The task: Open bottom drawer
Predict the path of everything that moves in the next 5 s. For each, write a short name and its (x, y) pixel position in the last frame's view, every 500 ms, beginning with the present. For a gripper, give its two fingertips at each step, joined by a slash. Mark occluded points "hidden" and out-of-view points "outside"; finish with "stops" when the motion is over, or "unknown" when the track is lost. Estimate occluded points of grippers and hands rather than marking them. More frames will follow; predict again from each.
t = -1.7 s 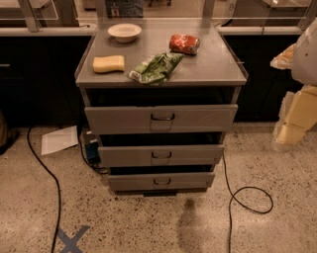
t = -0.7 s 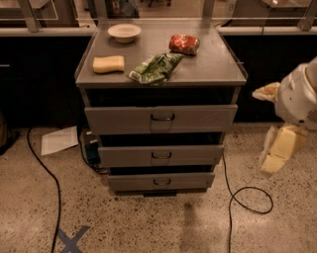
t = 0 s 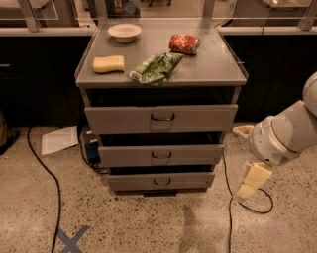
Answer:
robot gripper with yellow fingers: (234, 130)/(238, 199) (228, 134)/(233, 202) (219, 143)/(223, 207) (213, 152)/(215, 210) (216, 155)/(216, 208) (213, 157)/(213, 208) (203, 161)/(204, 209) (191, 168)/(193, 212) (188, 172)/(190, 216) (187, 175)/(189, 218) (183, 179)/(184, 220)

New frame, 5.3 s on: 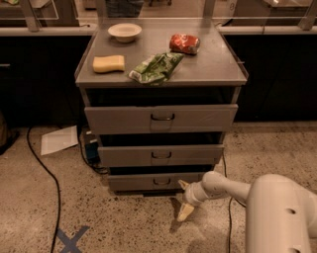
gray drawer with black handle: (161, 179) (161, 179) (161, 179) (161, 179) (161, 179) (161, 180) (161, 183) (161, 185) (161, 186) stops
robot gripper with yellow fingers: (179, 181)/(179, 220) (179, 180)/(178, 218) (179, 177)/(178, 213) (179, 172)/(178, 207) (179, 167)/(178, 201) (179, 171)/(178, 204) (179, 177)/(179, 212) (178, 179)/(179, 215) (177, 181)/(178, 218) (176, 183)/(178, 220) (175, 185)/(178, 222)

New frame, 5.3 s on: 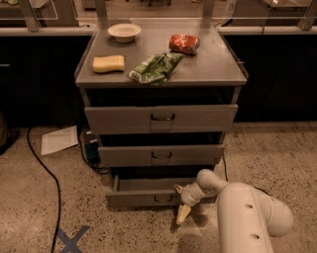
gray drawer with black handle: (161, 189) (162, 194) (162, 195) (162, 198) (162, 200) (163, 203) stops
robot gripper with yellow fingers: (174, 186)/(178, 223) (177, 192)/(182, 230) (178, 195)/(184, 233) (178, 199)/(184, 238) (179, 202)/(184, 241) (181, 210)/(187, 250) (183, 215)/(190, 251) (183, 215)/(189, 251) (183, 215)/(189, 251) (182, 217)/(190, 251) (180, 216)/(189, 251)

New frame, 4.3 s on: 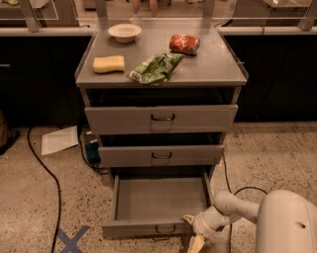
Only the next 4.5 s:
robot gripper with yellow fingers: (183, 217)/(190, 251) (181, 217)/(189, 251) (179, 214)/(187, 251) (177, 213)/(186, 251) (178, 215)/(187, 251) stops

